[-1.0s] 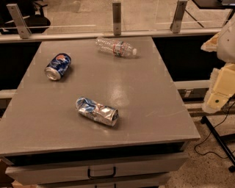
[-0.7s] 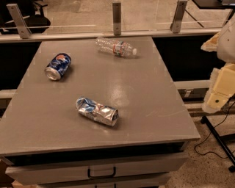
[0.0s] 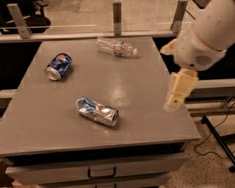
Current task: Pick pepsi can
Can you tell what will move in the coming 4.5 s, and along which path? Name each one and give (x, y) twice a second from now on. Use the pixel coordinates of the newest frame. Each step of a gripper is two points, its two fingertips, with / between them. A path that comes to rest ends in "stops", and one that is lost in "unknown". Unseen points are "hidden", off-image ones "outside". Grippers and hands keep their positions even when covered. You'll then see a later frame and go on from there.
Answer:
robot gripper: (170, 109)/(161, 51) (131, 102)/(116, 40) (106, 95)/(88, 31) (85, 89)/(68, 28) (64, 88)/(43, 35) (56, 85)/(38, 38) (56, 85)/(47, 41) (56, 86)/(55, 46) (55, 84)/(61, 50) (54, 79)/(62, 51)

